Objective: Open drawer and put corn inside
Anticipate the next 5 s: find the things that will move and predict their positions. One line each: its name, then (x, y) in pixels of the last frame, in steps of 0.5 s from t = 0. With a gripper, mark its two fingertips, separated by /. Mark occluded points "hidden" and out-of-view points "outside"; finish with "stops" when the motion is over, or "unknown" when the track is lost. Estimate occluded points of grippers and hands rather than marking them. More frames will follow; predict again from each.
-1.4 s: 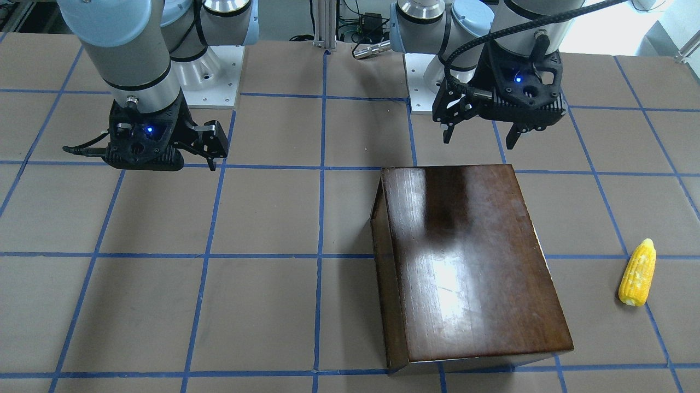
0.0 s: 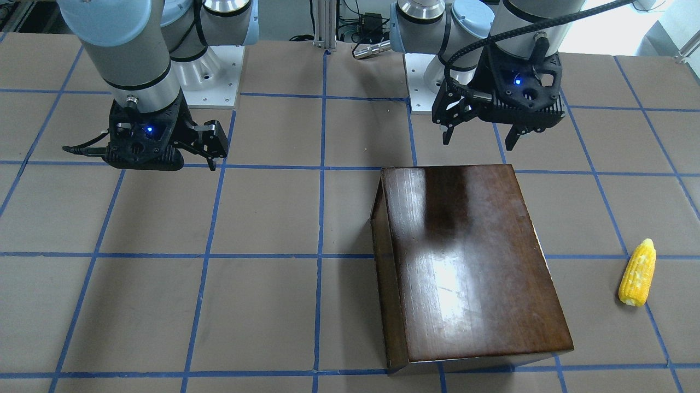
robot's left gripper: (503, 148)/(447, 143) (507, 153)/(450, 148) (544, 176)/(489, 173) (596, 219)/(547, 218) (615, 243)/(572, 239) (598, 261)/(559, 254) (586, 265)/(550, 258) (576, 268)/(543, 259) (569, 267)/(537, 262) stops

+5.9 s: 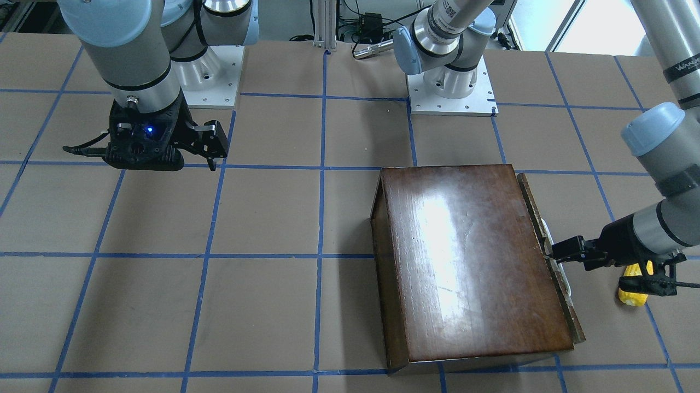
wooden drawer with dark front: (486, 260) (499, 260) (513, 260) (520, 260) (525, 260) (530, 260) (533, 260) stops
robot's left gripper: (581, 266)/(546, 262) (598, 263)/(564, 261) (609, 263)/(574, 261) (616, 261)/(582, 261) (625, 262)/(591, 262) (631, 262)/(598, 263) (642, 257)/(608, 259) (664, 252)/(626, 249) (678, 261)/(636, 250) (673, 270)/(633, 258) (670, 277)/(631, 267)

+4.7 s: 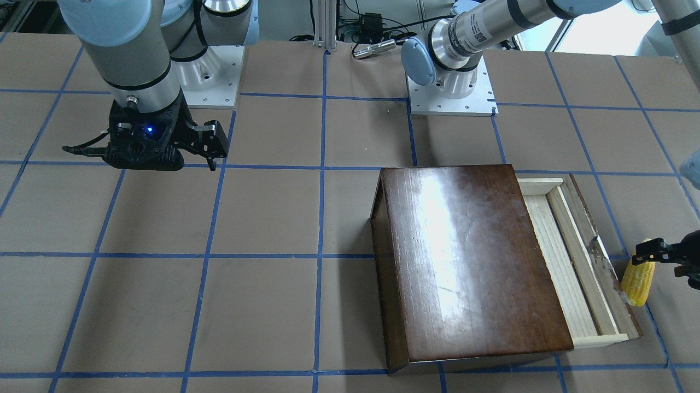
yellow corn cob: (638, 272) (637, 271) (637, 271) (638, 271) (640, 272) (646, 268) (657, 259) (669, 250) (653, 245) (610, 245) (586, 247)
robot's left gripper: (672, 274)/(634, 264) (666, 277)/(629, 267) (661, 275)/(624, 267) (653, 274)/(619, 266) (642, 272)/(626, 268) (647, 272)/(630, 268) (672, 266)/(657, 263) (693, 252)/(678, 251) (652, 240)/(637, 242) (603, 243)/(589, 245) (583, 245)/(570, 247)

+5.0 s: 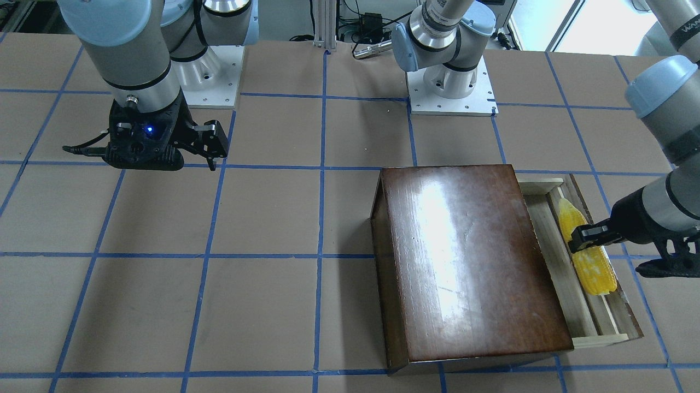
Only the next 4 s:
yellow corn cob: (586, 247) (574, 248) (562, 249) stops
robot's left gripper: (583, 245)/(570, 247) (578, 248)/(566, 249) (598, 243)/(558, 248) (598, 229)/(552, 232) (571, 190)/(516, 190) (510, 159)/(454, 159) (492, 148)/(436, 149) (524, 137)/(467, 137) (535, 135)/(479, 136)

